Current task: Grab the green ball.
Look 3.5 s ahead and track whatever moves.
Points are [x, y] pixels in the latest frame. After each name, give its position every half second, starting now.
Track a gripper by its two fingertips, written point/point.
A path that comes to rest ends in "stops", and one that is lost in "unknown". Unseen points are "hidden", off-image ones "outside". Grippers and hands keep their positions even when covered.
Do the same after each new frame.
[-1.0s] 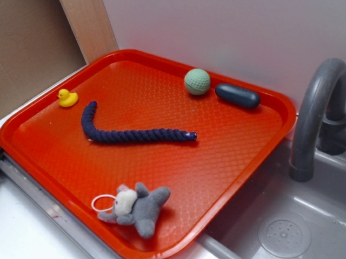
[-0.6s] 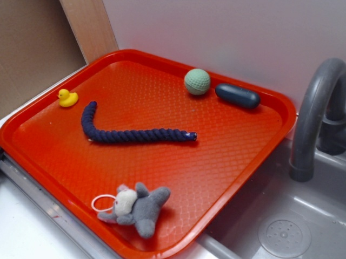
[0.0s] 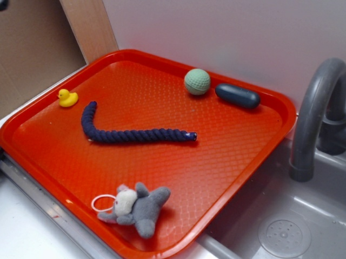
green dimpled ball: [197, 82] [197, 82] [197, 82] [197, 82] [198, 83] [193, 83] [162, 78] [116, 51]
robot's right gripper: outside [64, 35]/[89, 29] [123, 63]/[152, 58] [160, 76]/[189, 71] [182, 83]/[211, 78] [190, 85]/[210, 85] [157, 77]/[173, 76] [96, 40]/[112, 37]

